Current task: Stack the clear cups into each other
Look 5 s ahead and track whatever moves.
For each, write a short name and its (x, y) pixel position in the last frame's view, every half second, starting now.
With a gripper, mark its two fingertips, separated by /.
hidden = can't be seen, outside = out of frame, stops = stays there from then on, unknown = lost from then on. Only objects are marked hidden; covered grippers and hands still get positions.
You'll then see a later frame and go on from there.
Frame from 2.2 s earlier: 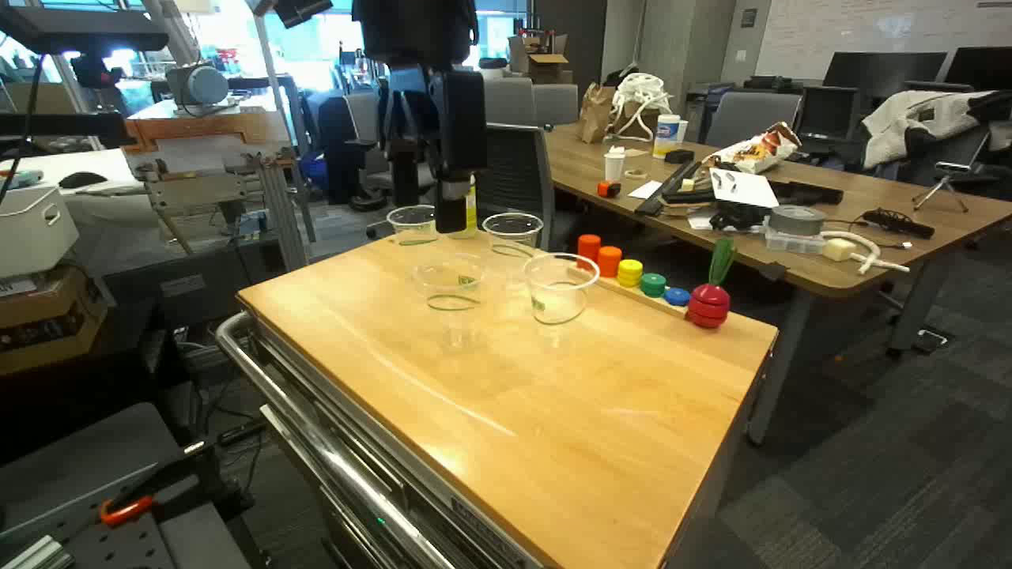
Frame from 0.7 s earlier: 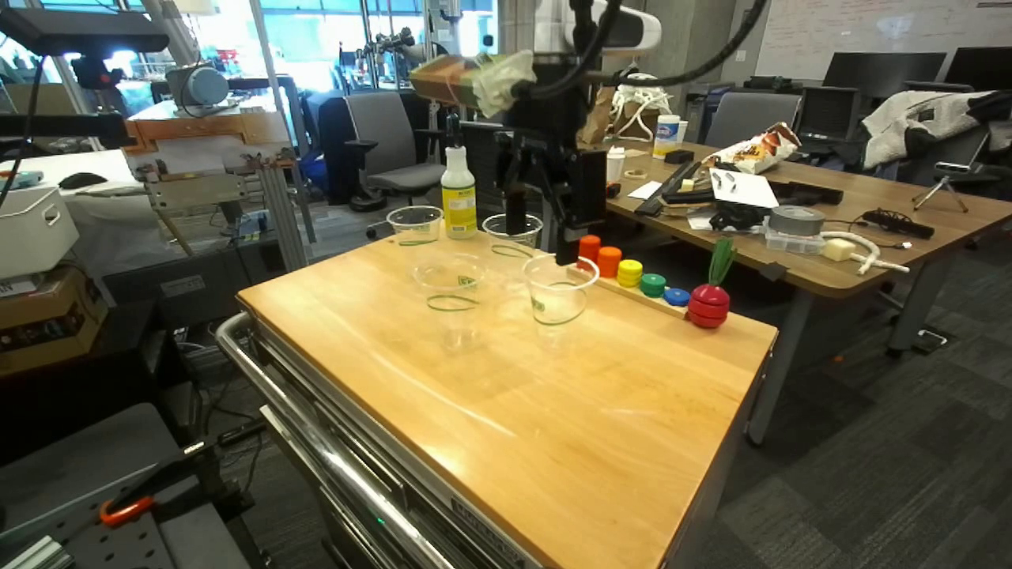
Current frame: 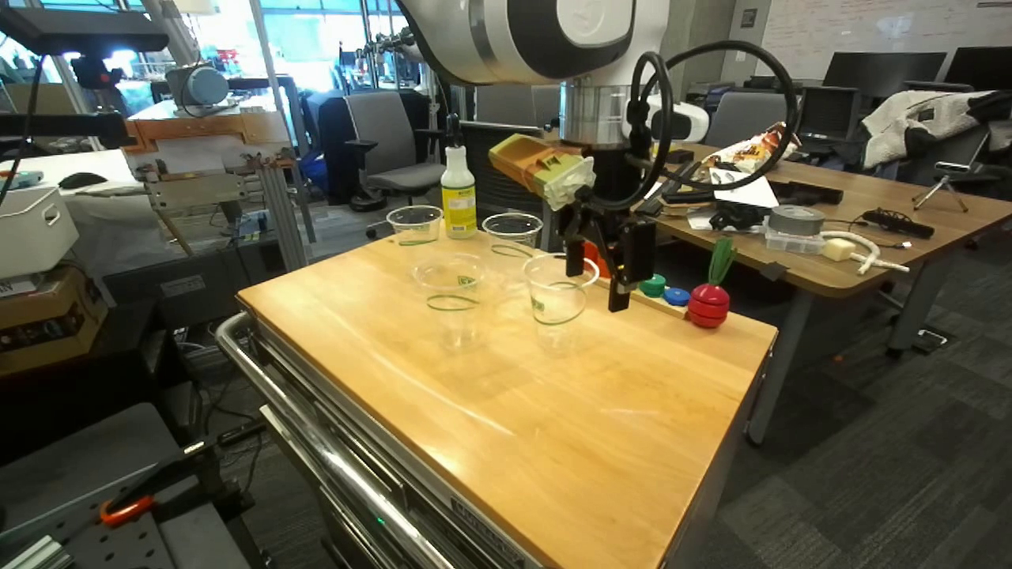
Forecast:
clear plastic cup: (558, 299) (566, 297) (563, 302) (553, 284) (528, 219) (500, 173) (463, 203) (430, 232) (444, 260) (446, 294) (449, 301)
gripper: (616, 308)/(575, 275) (609, 315)/(589, 295) (595, 300)/(591, 296) (576, 287)/(574, 284) (563, 192)/(562, 189) (509, 160)/(507, 158) (451, 194)/(449, 191) (450, 221)/(448, 219) (460, 238)/(457, 234) (469, 261)/(444, 237) (479, 285)/(432, 252)

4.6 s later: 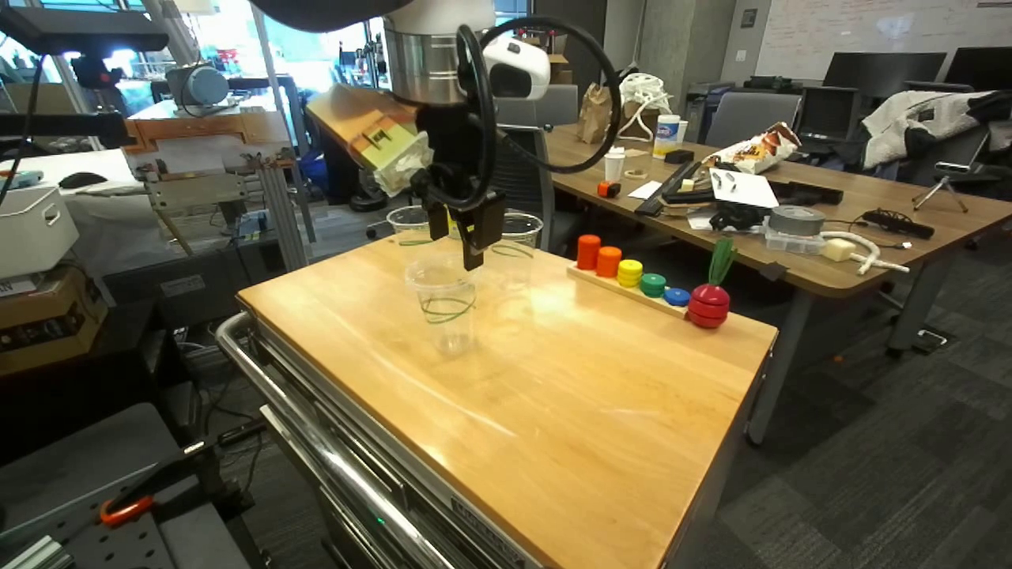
clear plastic cup: (446, 299) (450, 302) (453, 304) (455, 306) (452, 309) (450, 291) (474, 225) (499, 167) (513, 176) (505, 189) (510, 199)
clear plastic cup: (448, 307) (450, 308) (453, 310) (456, 313) (453, 315) (451, 297) (475, 232) (500, 173) (513, 182) (506, 194) (511, 204)
gripper: (472, 265)/(441, 238) (478, 292)/(432, 259) (500, 301)/(458, 274) (487, 302)/(471, 291) (471, 299)/(468, 296) (459, 290)/(456, 287) (489, 204)/(486, 202) (516, 133)/(512, 131) (534, 152)/(531, 151) (526, 167)/(522, 166) (525, 168)/(522, 167)

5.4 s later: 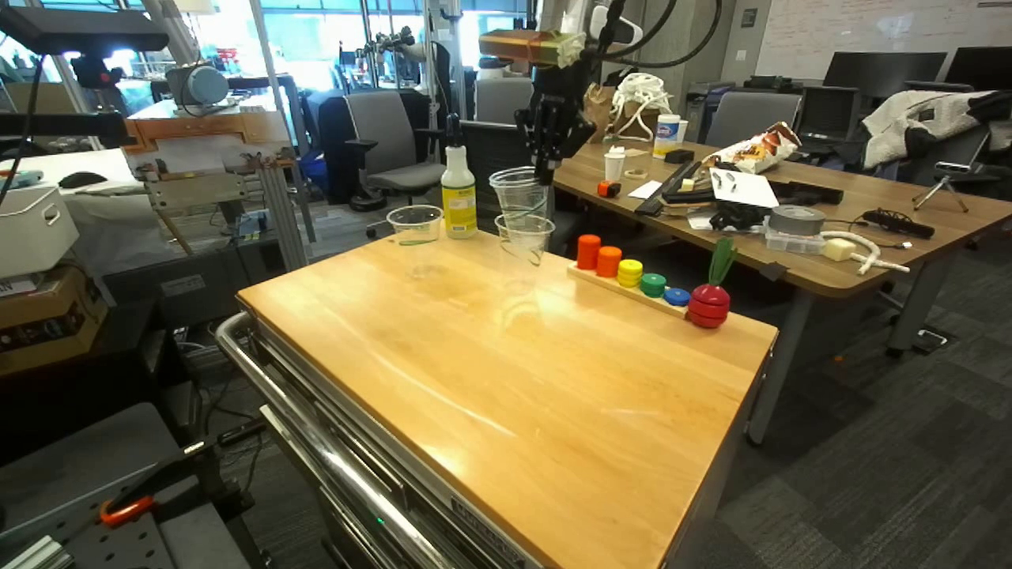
clear plastic cup: (522, 209) (514, 245) (514, 245) (514, 246) (514, 246) (512, 244) (502, 233) (470, 187) (423, 142) (404, 154) (410, 175)
clear plastic cup: (522, 213) (514, 250) (514, 250) (514, 250) (514, 251) (512, 249) (502, 238) (470, 192) (423, 147) (404, 159) (410, 179)
clear plastic cup: (522, 254) (514, 254) (514, 254) (514, 255) (514, 256) (512, 254) (503, 243) (471, 198) (423, 153) (404, 164) (410, 184)
gripper: (544, 186)/(541, 184) (554, 201)/(534, 195) (565, 209)/(516, 196) (561, 228)/(513, 217) (550, 245)/(526, 238) (534, 241)/(529, 239) (526, 234)/(522, 232) (489, 168)/(486, 165) (435, 116)/(433, 113) (416, 143)/(414, 140) (429, 167)/(426, 164)

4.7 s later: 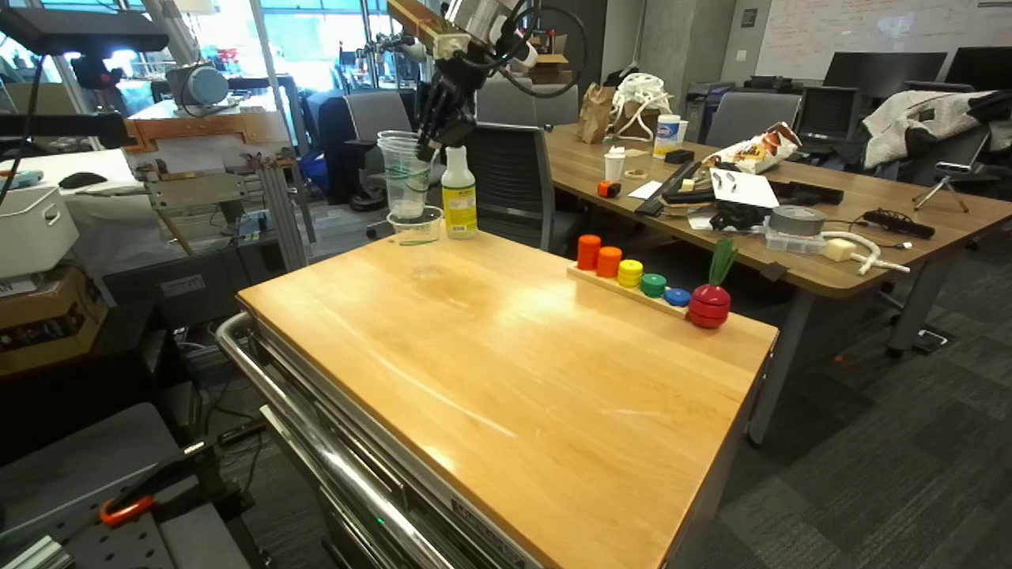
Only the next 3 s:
clear plastic cup: (406, 171) (412, 178) (405, 195) (404, 210) (413, 229) stops
clear plastic cup: (406, 175) (412, 183) (405, 200) (405, 215) (414, 234) stops
clear plastic cup: (406, 180) (412, 188) (406, 204) (405, 219) (414, 237) stops
gripper: (423, 159)/(420, 156) (430, 169)/(426, 165) (421, 186)/(418, 183) (421, 201)/(418, 198) (428, 204)/(417, 196) (453, 192)/(415, 174) (505, 118)/(458, 111)

